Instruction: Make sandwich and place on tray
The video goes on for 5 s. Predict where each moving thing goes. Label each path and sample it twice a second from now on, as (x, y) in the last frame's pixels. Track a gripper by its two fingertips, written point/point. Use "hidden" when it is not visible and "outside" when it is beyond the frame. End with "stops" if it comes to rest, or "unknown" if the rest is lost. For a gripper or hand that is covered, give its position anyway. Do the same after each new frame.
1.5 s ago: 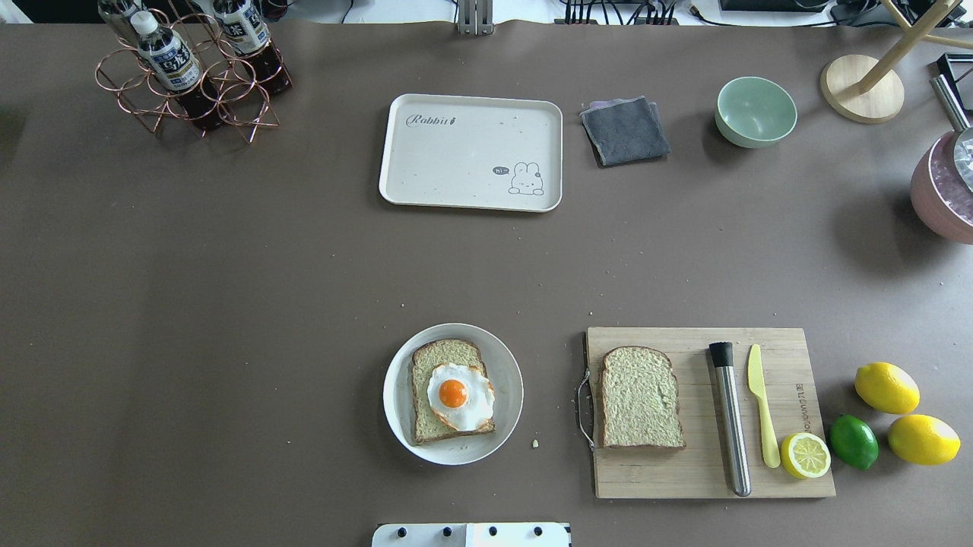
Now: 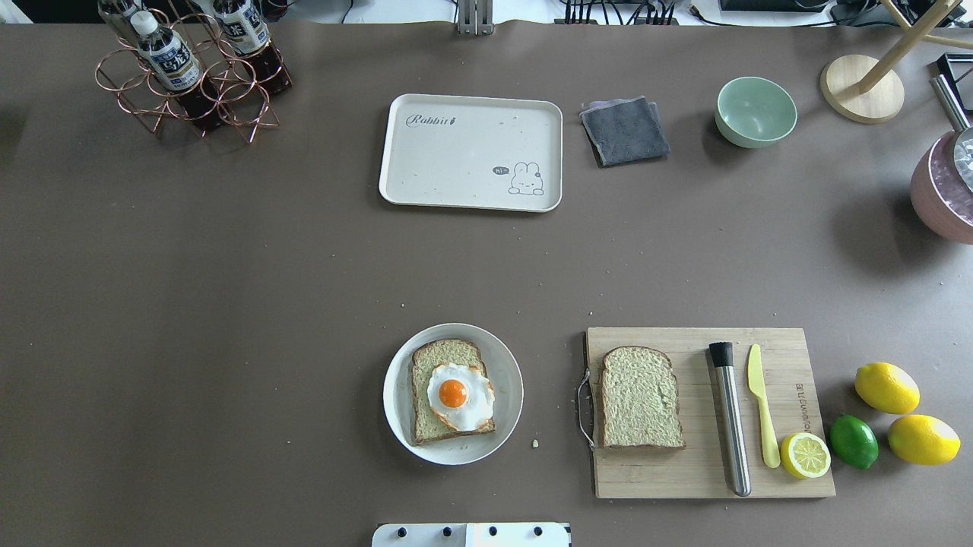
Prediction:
robot's left gripper: outside outside outside outside (59, 157)/(112, 160) (213, 206)/(267, 201) (297, 249)/(351, 240) (318, 262)/(372, 253) stops
robot's right gripper: outside outside outside outside (881, 194)/(941, 199) (782, 267)/(844, 277) (701, 354)/(760, 364) (672, 414)/(726, 420) (665, 431)/(702, 434) (664, 433)/(698, 436) (664, 437)/(690, 439)

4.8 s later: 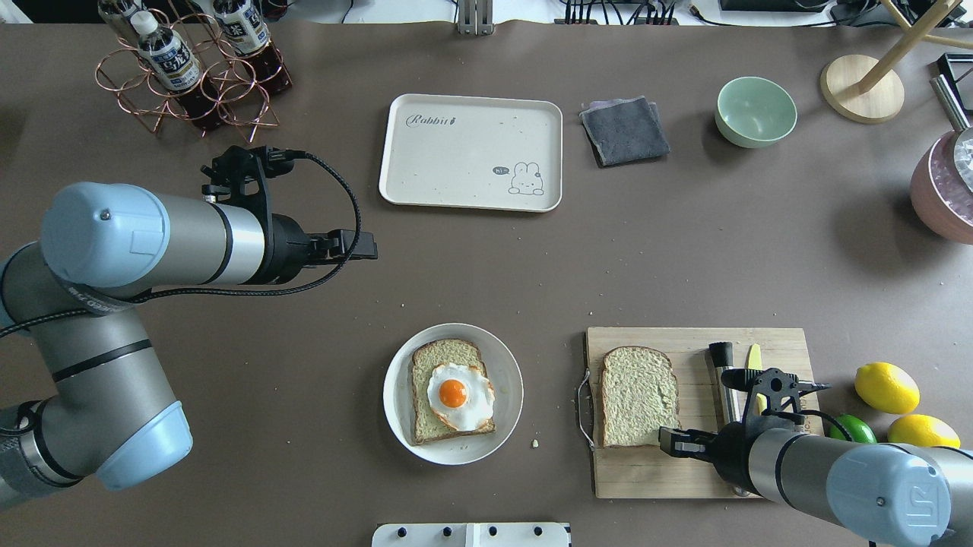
plain bread slice: (640, 398) (638, 396) (634, 387) (601, 372) (510, 364) (450, 388) stops
robot's left gripper: (322, 258)/(376, 250) (322, 258)/(377, 250) (323, 258)/(378, 250) (324, 258)/(378, 250) (325, 259)/(379, 251) (325, 258)/(380, 251) (326, 258)/(381, 250) (326, 260)/(380, 252) (322, 278)/(376, 270) (330, 324)/(385, 316) (350, 377)/(404, 371)
robot's right gripper: (664, 435)/(695, 437) (672, 437)/(679, 437) (668, 401)/(672, 402) (614, 381)/(617, 381) (513, 400)/(517, 400) (484, 418)/(488, 417) (482, 426)/(486, 426) (477, 400)/(509, 398) (535, 301)/(594, 307) (649, 215)/(711, 216) (713, 202)/(775, 199)

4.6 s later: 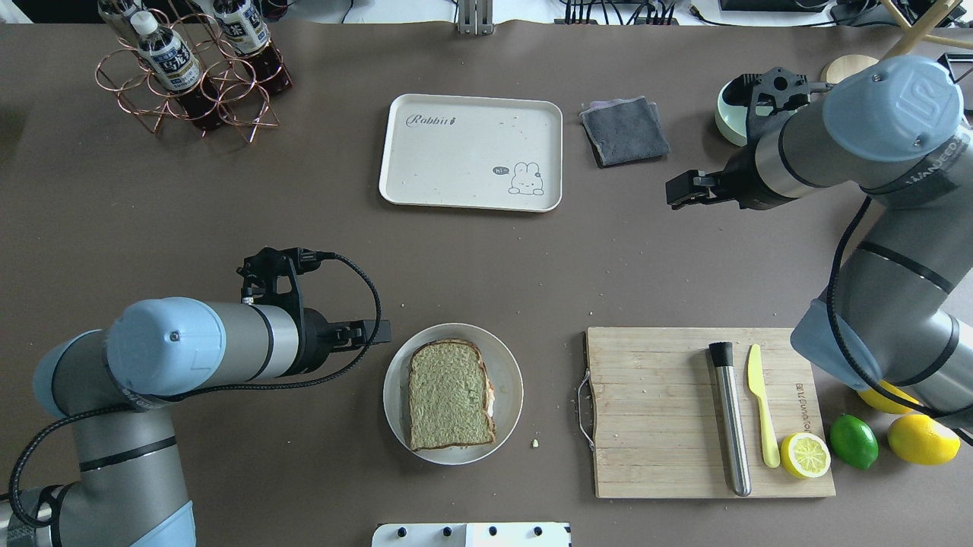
plain bread slice: (448, 395) (448, 395) (448, 395) (451, 396) (459, 398) (461, 369) (458, 309) (460, 218) (467, 144) (474, 123) (479, 133)
round white plate: (453, 394) (453, 394) (453, 394) (455, 393) (462, 392) (462, 365) (458, 304) (458, 213) (463, 140) (470, 120) (474, 132)
bread slice with egg topping: (452, 392) (452, 392) (452, 392) (454, 392) (462, 391) (462, 363) (459, 304) (459, 215) (464, 144) (471, 125) (476, 135)
fried egg: (461, 397) (461, 397) (461, 397) (463, 397) (470, 397) (470, 368) (467, 307) (465, 270) hidden hidden hidden
robot's left gripper: (336, 340)/(390, 333) (354, 384)/(406, 379) (373, 399)/(400, 397) (387, 401)/(409, 400) (403, 392)/(404, 392) (398, 345)/(400, 344) (393, 268)/(394, 268) (393, 195)/(394, 194) (409, 137)/(411, 136) (428, 136)/(429, 135) (427, 144)/(439, 142)
robot's right gripper: (671, 208)/(734, 206) (722, 204)/(784, 201) (732, 206)/(794, 203) (733, 206)/(794, 203) (733, 206)/(795, 203) (741, 211)/(803, 206) (784, 228)/(844, 216) (871, 219)/(933, 205) (947, 222)/outside (963, 225)/outside (964, 226)/outside

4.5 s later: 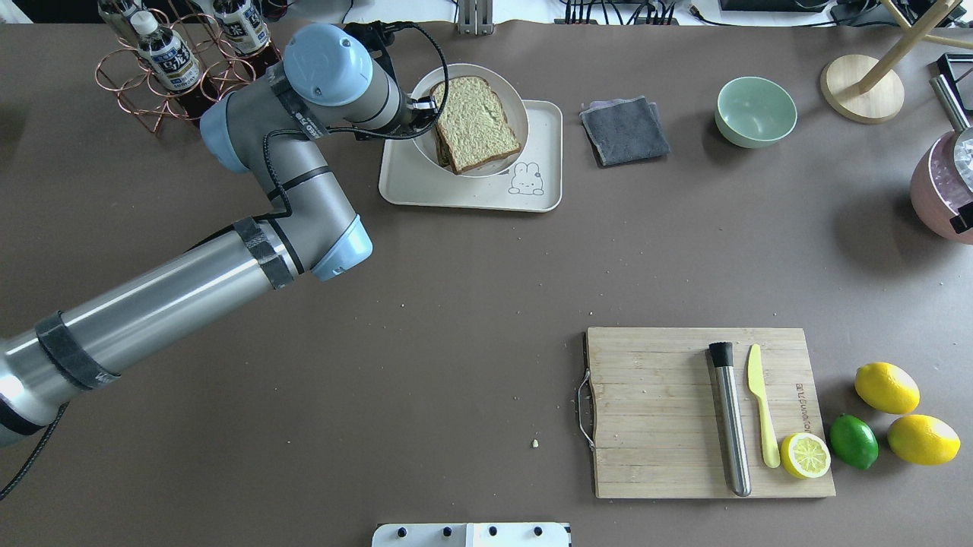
plain bread slice: (474, 123) (479, 133) (483, 142) stops
round white plate: (470, 120) (474, 131) (477, 143) stops
bread slice with egg topping: (471, 125) (476, 135) (480, 145) stops
robot's left gripper: (427, 136)/(429, 135) (428, 144)/(439, 142) (384, 159)/(434, 149) (330, 183)/(387, 175) (207, 162)/(268, 166) outside outside outside outside stops
robot's right gripper: (964, 225)/outside (964, 226)/outside (971, 235)/outside outside outside outside outside outside outside outside outside

